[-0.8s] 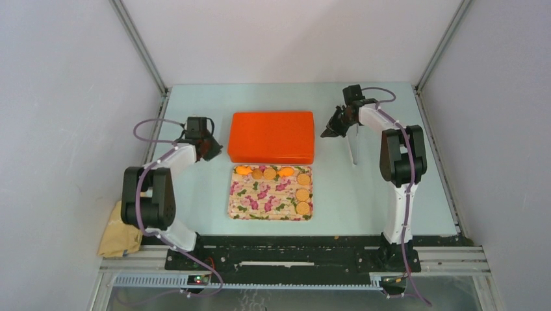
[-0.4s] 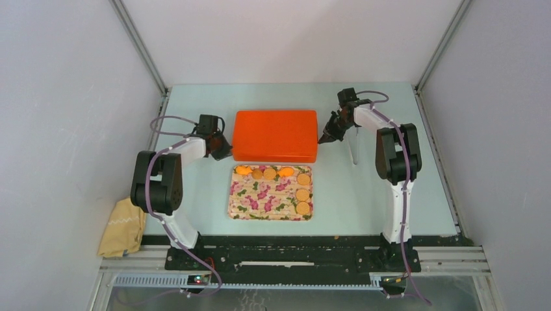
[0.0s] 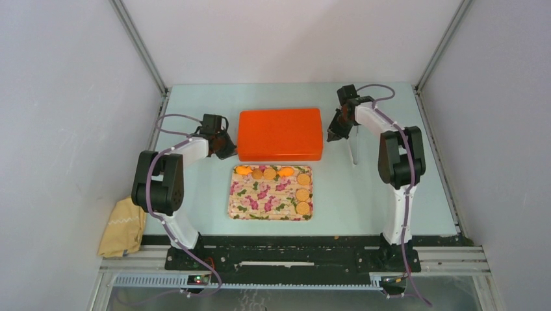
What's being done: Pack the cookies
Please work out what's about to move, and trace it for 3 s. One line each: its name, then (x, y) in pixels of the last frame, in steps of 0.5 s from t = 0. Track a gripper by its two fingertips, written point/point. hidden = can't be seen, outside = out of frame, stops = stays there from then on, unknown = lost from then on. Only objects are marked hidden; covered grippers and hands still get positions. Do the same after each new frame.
left gripper: (236, 154)/(238, 150) (237, 152)/(238, 149) (238, 151)/(240, 148) (245, 147)/(247, 144) (254, 145)/(255, 142) (256, 146)/(257, 143) (247, 145)/(249, 139)
right gripper: (326, 139)/(329, 142) (318, 133)/(321, 136) (317, 142)/(320, 145) (313, 124)/(317, 126) (315, 115)/(319, 118) (316, 120)/(319, 122) (319, 130)/(323, 132)

